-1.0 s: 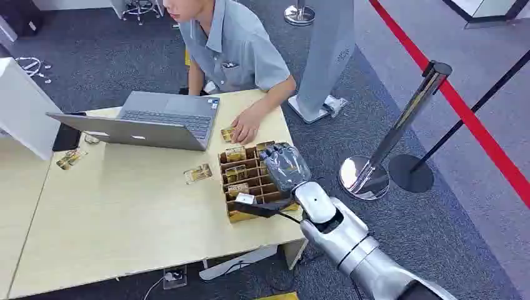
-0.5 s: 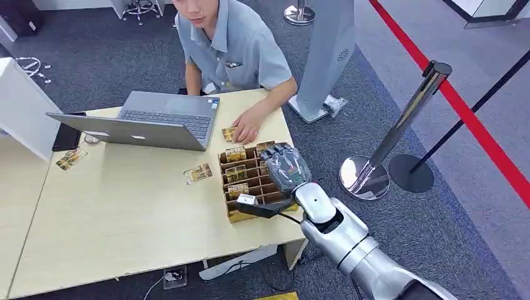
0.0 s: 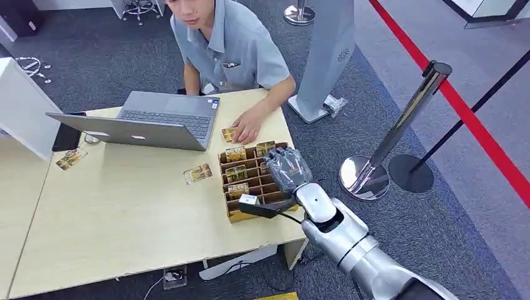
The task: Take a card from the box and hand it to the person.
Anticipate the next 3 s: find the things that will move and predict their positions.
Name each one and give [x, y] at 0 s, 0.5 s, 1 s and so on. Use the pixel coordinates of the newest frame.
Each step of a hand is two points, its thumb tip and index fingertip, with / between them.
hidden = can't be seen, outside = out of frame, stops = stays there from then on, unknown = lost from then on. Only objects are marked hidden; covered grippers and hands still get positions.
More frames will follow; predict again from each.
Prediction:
gold printed card: [271, 167] [272, 168] [277, 170] [283, 149] [287, 95] [290, 86] [243, 123]
human hand on the left: [233, 125]/[234, 140] [231, 126]/[233, 141] [229, 127]/[233, 141] [231, 127]/[234, 140] [260, 92]/[259, 103] [279, 89]/[282, 101] [240, 119]/[247, 132]
right robot hand: [272, 168]/[265, 157] [273, 168]/[268, 160] [277, 162]/[272, 154] [284, 143]/[280, 133] [292, 88]/[286, 77] [295, 81]/[289, 68] [296, 99]/[300, 65]

